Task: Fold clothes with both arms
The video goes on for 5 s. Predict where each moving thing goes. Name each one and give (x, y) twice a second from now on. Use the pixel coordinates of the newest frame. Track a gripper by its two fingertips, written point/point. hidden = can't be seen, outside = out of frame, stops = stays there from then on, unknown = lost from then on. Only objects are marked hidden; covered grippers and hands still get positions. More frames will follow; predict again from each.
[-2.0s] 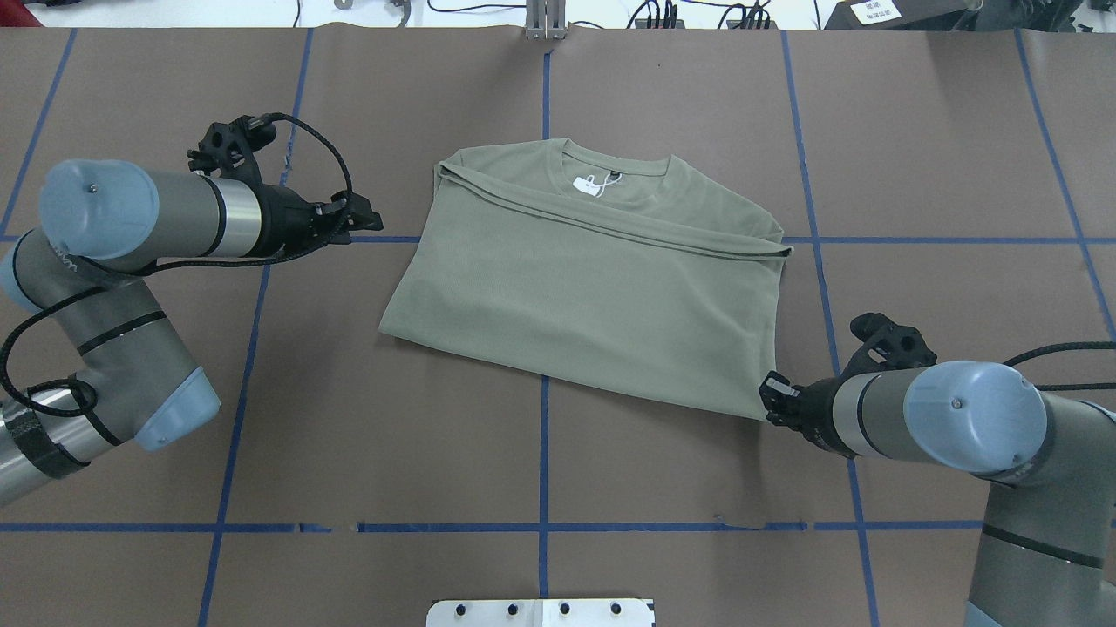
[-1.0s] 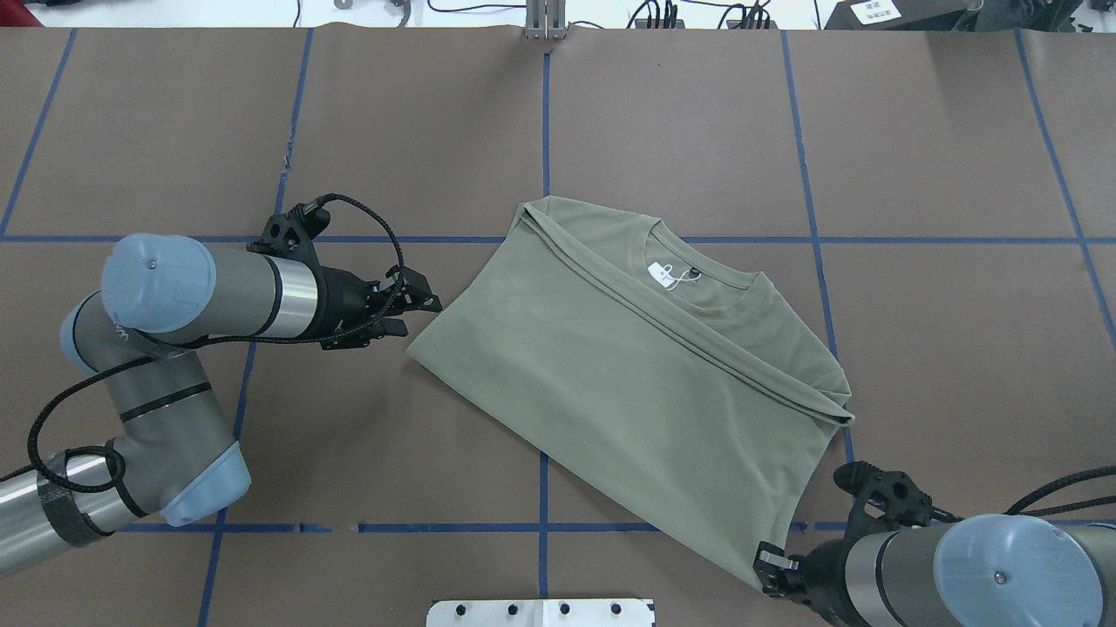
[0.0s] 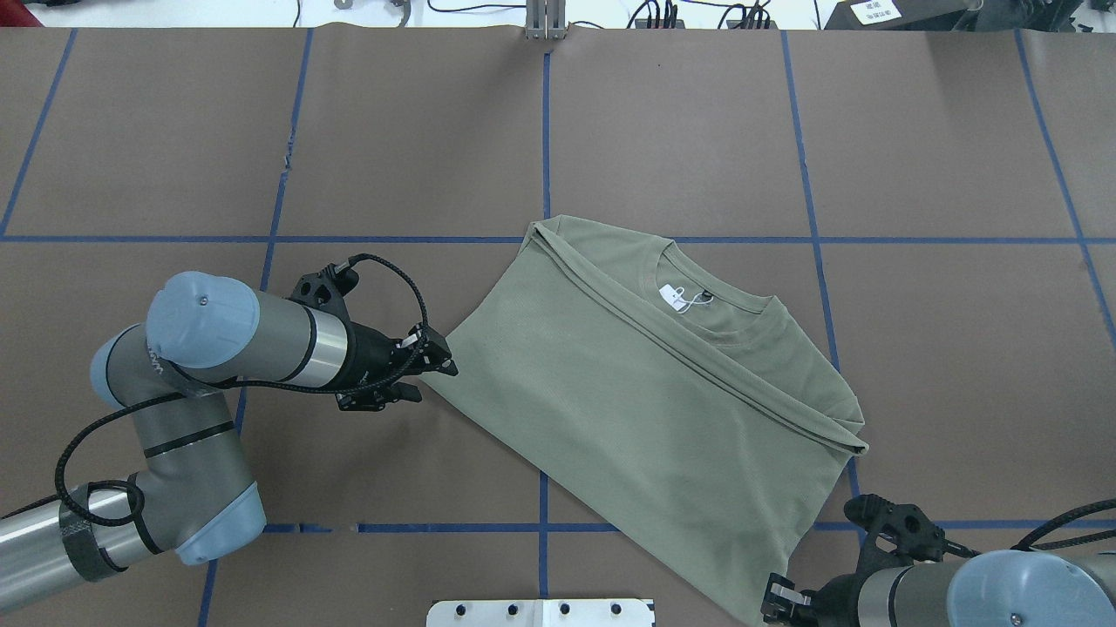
olive green shirt: (663, 401) (663, 401) (663, 401) (641, 386) (609, 364) (583, 342) (567, 319) (551, 297) (542, 286) stops
robot's left gripper: (421, 392)/(454, 369) (422, 399)/(455, 376) (423, 389)/(450, 371) (429, 365)/(431, 364) (407, 289)/(408, 288) (425, 170)/(426, 169) (432, 122)/(433, 121) (426, 113)/(433, 109) (403, 131)/(423, 120) (371, 178)/(392, 166) (353, 193)/(375, 180)
robot's right gripper: (774, 619)/outside (753, 553)/(818, 595) (758, 509)/(824, 557) (758, 508)/(824, 555) (757, 508)/(823, 556) (736, 500)/(800, 548) (710, 473)/(771, 521) (690, 442)/(747, 487) (652, 440)/(717, 469) (602, 443)/(674, 447) (592, 430)/(659, 418)

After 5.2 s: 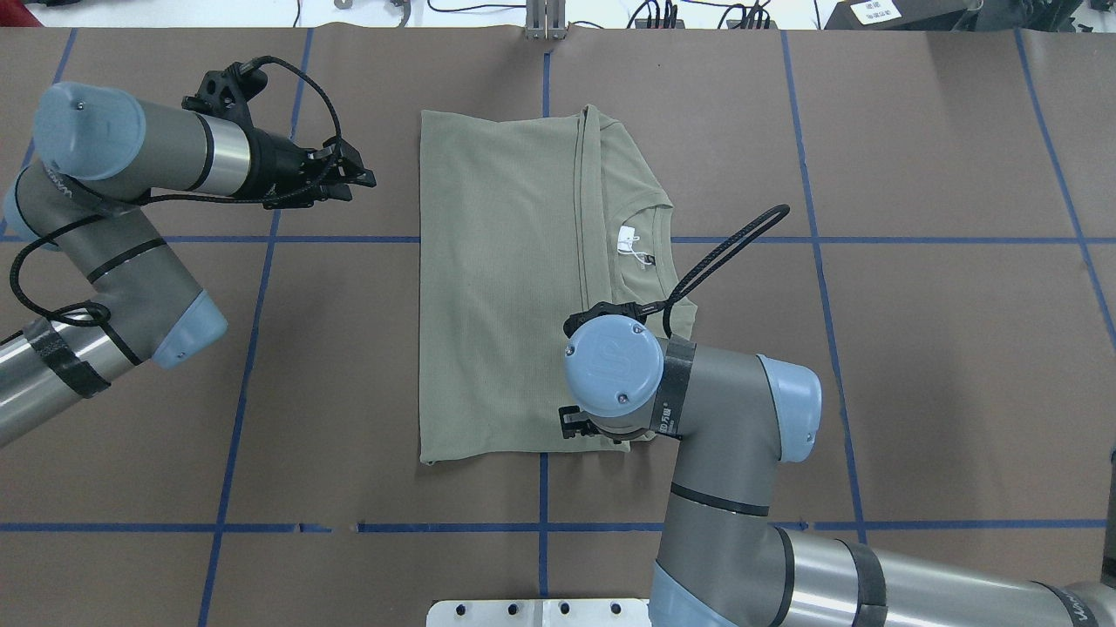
robot's right gripper: (594, 431)/(660, 416) (610, 430)/(674, 413) (697, 431)/(762, 410) (680, 409)/(747, 387) (615, 364)/(679, 344) (612, 356)/(673, 338) (674, 337)/(734, 316) (684, 326)/(746, 304) (629, 338)/(696, 344) (611, 364)/(666, 399) (628, 386)/(680, 427)

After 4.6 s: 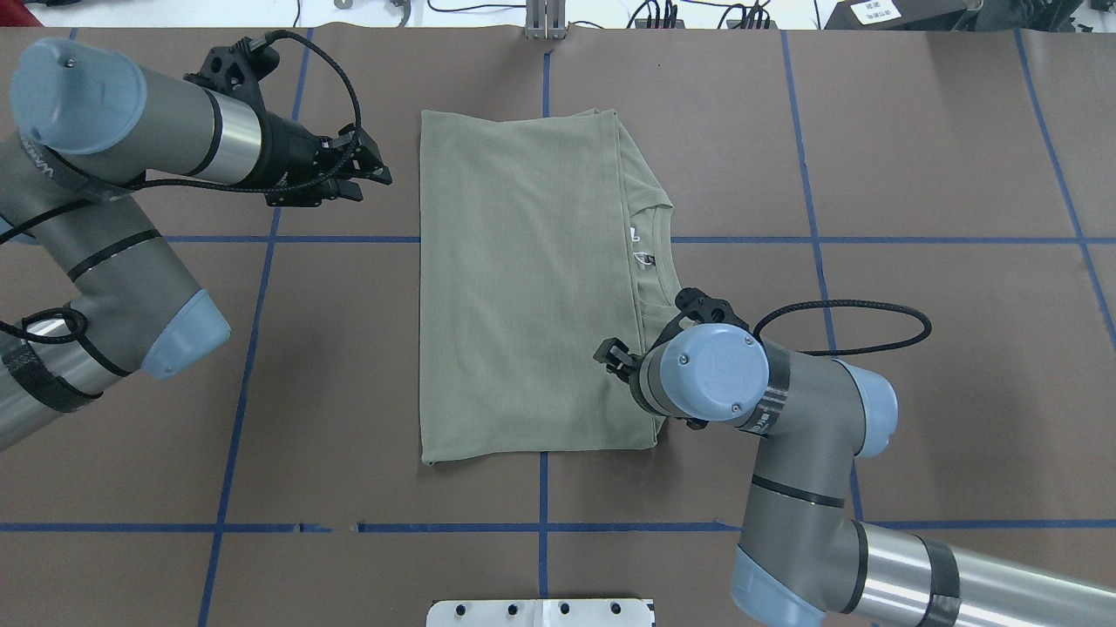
olive green shirt: (542, 286) (542, 286) (542, 286) (542, 286) (543, 287) (546, 292) (549, 298) (551, 301) stops
robot's left gripper: (362, 193)/(390, 177) (363, 192)/(391, 177) (363, 192)/(391, 176) (363, 192)/(391, 176) (370, 202)/(400, 185) (413, 300)/(446, 281) (422, 418)/(456, 398) (423, 473)/(457, 453) (437, 474)/(440, 471) (434, 481)/(436, 480) (442, 506)/(444, 504)
robot's right gripper: (613, 368)/(667, 405) (630, 391)/(681, 431) (634, 405)/(672, 436) (647, 420)/(650, 422) (650, 421)/(653, 422) (660, 435)/(662, 437) (660, 436)/(663, 438) (659, 435)/(661, 437) (658, 435)/(661, 437) (660, 445)/(663, 447) (679, 460)/(681, 462)

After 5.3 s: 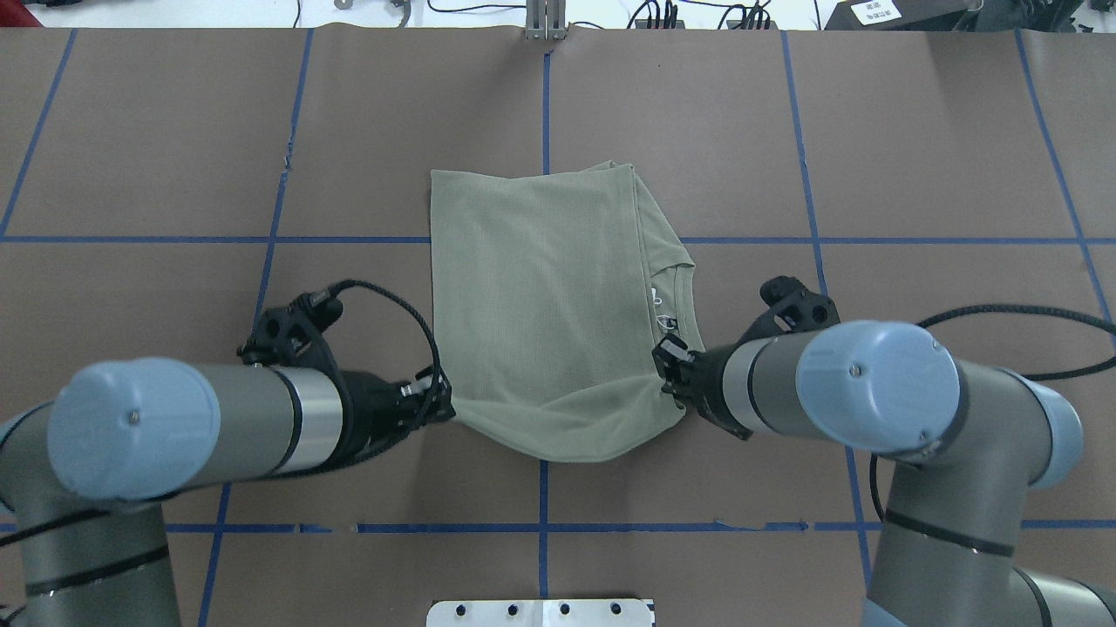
olive green shirt: (556, 308) (560, 284) (560, 270) (559, 263) (558, 254) stops
robot's left gripper: (448, 413)/(449, 411) (428, 268)/(429, 267) (424, 222)/(425, 221) (432, 208)/(434, 207) (422, 179)/(424, 177) (394, 161)/(413, 151) (366, 165)/(387, 157) (244, 144)/(269, 145) (38, 108)/(64, 115) outside outside
robot's right gripper: (669, 392)/(672, 394) (653, 287)/(655, 290) (647, 249)/(649, 251) (635, 231)/(637, 233) (640, 200)/(642, 202) (661, 160)/(695, 179) (720, 151)/(774, 172) (890, 145)/(948, 155) (1085, 130)/outside outside outside

